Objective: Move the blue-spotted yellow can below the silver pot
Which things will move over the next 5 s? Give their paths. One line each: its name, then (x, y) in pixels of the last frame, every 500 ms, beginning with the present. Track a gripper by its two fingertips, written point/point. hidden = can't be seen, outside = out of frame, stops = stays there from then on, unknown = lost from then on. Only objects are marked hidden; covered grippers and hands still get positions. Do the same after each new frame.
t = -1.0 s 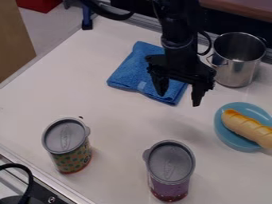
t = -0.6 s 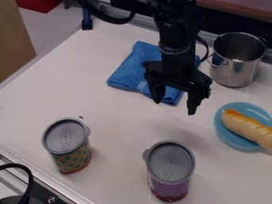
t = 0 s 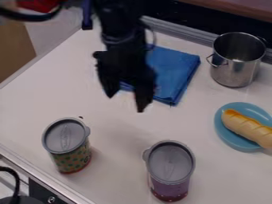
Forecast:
blue-spotted yellow can: (68, 145) (68, 145) (68, 145) (69, 144) (78, 142) (87, 139) (106, 131) (132, 121) (149, 117) (163, 114) (176, 112)
black robot gripper: (110, 97)/(140, 112) (50, 104)/(74, 121) (23, 113)/(40, 134) (12, 127)/(28, 151) (31, 132)/(49, 155) (51, 136)/(69, 159) (74, 133)/(94, 153) (102, 124)/(124, 143) (118, 121)/(142, 139) (132, 119)/(157, 136) (146, 116)/(173, 133)

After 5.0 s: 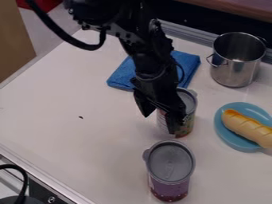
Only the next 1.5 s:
blue-spotted yellow can: (176, 112) (183, 111) (185, 111) (186, 111)
black robot gripper: (146, 116)/(173, 133) (153, 116)/(180, 131) (143, 110)/(171, 123) (115, 94)/(146, 101)

